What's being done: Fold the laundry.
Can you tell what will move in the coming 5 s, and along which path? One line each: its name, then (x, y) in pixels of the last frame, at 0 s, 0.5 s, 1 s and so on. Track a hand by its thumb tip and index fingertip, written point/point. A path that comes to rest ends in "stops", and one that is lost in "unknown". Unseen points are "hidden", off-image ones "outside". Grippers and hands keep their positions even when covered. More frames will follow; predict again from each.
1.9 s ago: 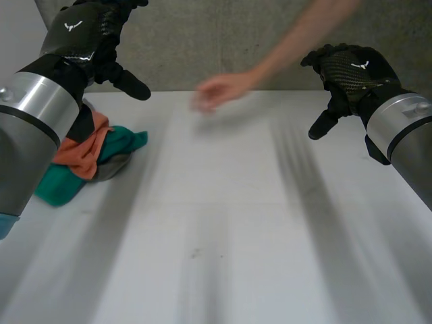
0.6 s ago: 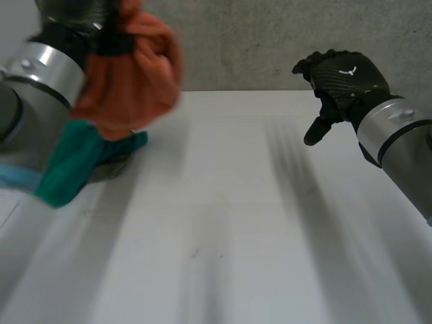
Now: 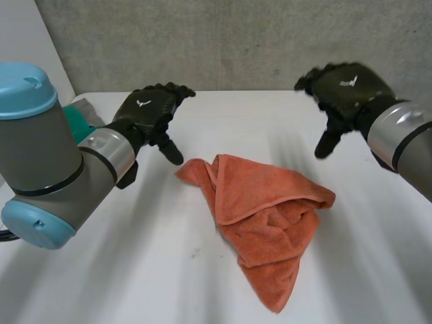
orange towel: (263, 219) (264, 220) (260, 217) (241, 186) (240, 121) (207, 143) (189, 163) (182, 163) (177, 160) (171, 157) (207, 179)
left robot hand: (180, 161)/(193, 94) (214, 198)/(234, 144) (249, 183)/(262, 158) (173, 114)/(185, 89) (123, 59)/(132, 33) (117, 81)/(122, 57) (120, 93)/(123, 70) (117, 91)/(119, 69) (114, 90)/(115, 70) (111, 90)/(110, 71) (133, 136)/(134, 119)
right robot hand: (319, 155)/(296, 87) (330, 206)/(309, 148) (353, 215)/(338, 159) (329, 186)/(320, 134) (362, 78)/(358, 45) (275, 99)/(266, 73) (270, 187)/(258, 158) (291, 204)/(278, 175) (301, 176)/(288, 152) (312, 148)/(298, 128) (312, 169)/(293, 140)

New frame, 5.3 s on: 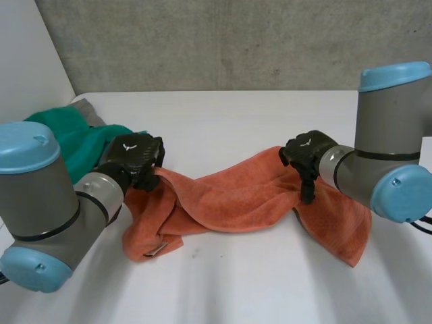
orange towel: (244, 202) (250, 201) (244, 197) (232, 127) (221, 41) (224, 57) (238, 142) (243, 176) stops
left robot hand: (156, 182)/(160, 166) (149, 178)/(151, 163) (140, 168)/(142, 152) (124, 111)/(127, 96) (107, 41)/(111, 28) (111, 73)/(117, 56) (129, 171)/(138, 148) (135, 211)/(145, 186) (135, 212)/(144, 187) (121, 219)/(133, 180) (127, 226)/(141, 184)
right robot hand: (308, 200)/(284, 163) (331, 229)/(323, 185) (348, 205)/(343, 181) outside outside outside (358, 205)/(350, 163) (366, 217)/(359, 180) (359, 222)/(359, 193) (366, 208)/(364, 188) (375, 201)/(368, 184)

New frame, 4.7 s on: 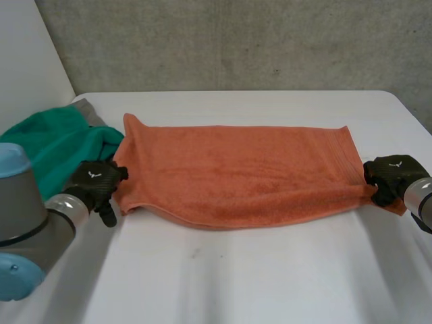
orange towel: (244, 173) (244, 173) (245, 173) (250, 179) (263, 187) (268, 191) (264, 191) (263, 192) (261, 190) (261, 190) (265, 191)
left robot hand: (111, 223)/(126, 176) (134, 223)/(144, 185) (134, 206)/(135, 177) (119, 205)/(130, 179) (143, 182)/(153, 159) (154, 152)/(166, 125) (144, 187)/(163, 151) (147, 186)/(166, 154) (137, 175)/(153, 131) (130, 202)/(149, 150) (135, 200)/(152, 144)
right robot hand: (376, 200)/(369, 183) (376, 202)/(368, 184) (379, 205)/(370, 188) (386, 215)/(372, 196) (392, 191)/(377, 172) (398, 150)/(385, 113) (400, 195)/(381, 148) (387, 202)/(373, 173) (377, 177)/(365, 137) (393, 216)/(374, 174) (389, 200)/(380, 185)

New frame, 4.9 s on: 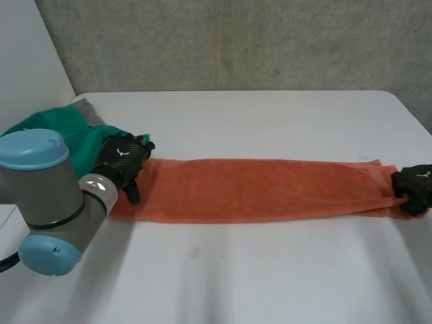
orange towel: (263, 190) (274, 196) (273, 202) (275, 204) (248, 206) (242, 207) (242, 207) (241, 206) (240, 204) (264, 187) (370, 142)
left robot hand: (136, 201)/(153, 146) (133, 195)/(151, 137) (148, 195)/(167, 135) (182, 198)/(206, 138) (163, 184)/(180, 121) (198, 204)/(213, 142) (217, 196)/(243, 130) (218, 177)/(259, 107) (215, 188)/(258, 121) (211, 190)/(254, 124) (212, 187)/(254, 120)
right robot hand: (404, 207)/(398, 193) (327, 172)/(309, 151) (203, 216)/(185, 196) (325, 223)/(310, 201) (238, 232)/(215, 201) (250, 225)/(232, 178) (276, 229)/(265, 173) (285, 238)/(278, 182) (268, 234)/(263, 190) (294, 186)/(290, 156) (396, 134)/(396, 111)

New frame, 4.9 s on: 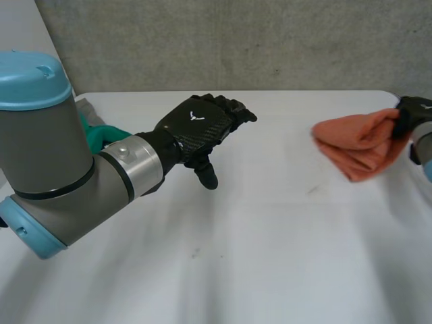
orange towel: (363, 142) (397, 145) (409, 147) stops
green towel: (66, 153) (66, 153) (66, 153) (66, 153) (67, 151) (138, 138) (187, 170) (226, 215) (223, 206) (227, 197) (232, 187)
left robot hand: (212, 186)/(254, 119) (212, 188)/(252, 123) (198, 163)/(232, 93) (147, 122)/(169, 51) (87, 151)/(100, 113) (163, 152)/(179, 118) (171, 173)/(196, 134) (155, 202)/(190, 157) (189, 194)/(209, 169) (192, 217)/(214, 179) (195, 239)/(219, 188)
right robot hand: (396, 134)/(396, 111) outside outside (362, 106)/(350, 51) (287, 223)/(253, 172) (313, 204)/(286, 147) (298, 235)/(265, 182) (268, 286)/(224, 242) (267, 244)/(238, 211) (298, 215)/(277, 183) (329, 185)/(316, 156)

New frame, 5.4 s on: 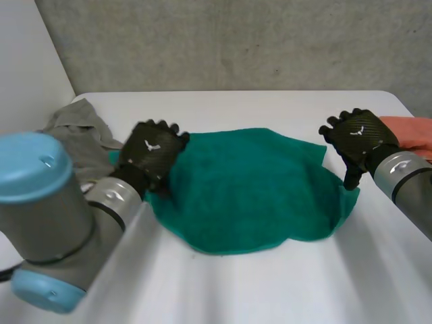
left robot hand: (166, 194)/(187, 137) (131, 209)/(159, 171) (121, 227)/(137, 186) (121, 229)/(138, 188) (122, 230)/(138, 189) (122, 230)/(138, 189) (121, 230)/(137, 190) (120, 231)/(136, 190) (119, 230)/(136, 189) (121, 227)/(138, 184) (125, 221)/(144, 172)
right robot hand: (349, 187)/(322, 132) (353, 252)/(313, 206) (368, 246)/(345, 207) (365, 240)/(347, 208) (365, 242)/(347, 211) (365, 241)/(349, 208) (364, 236)/(349, 202) (360, 234)/(341, 195) (356, 244)/(333, 200) (352, 237)/(335, 203) (350, 219)/(340, 199)

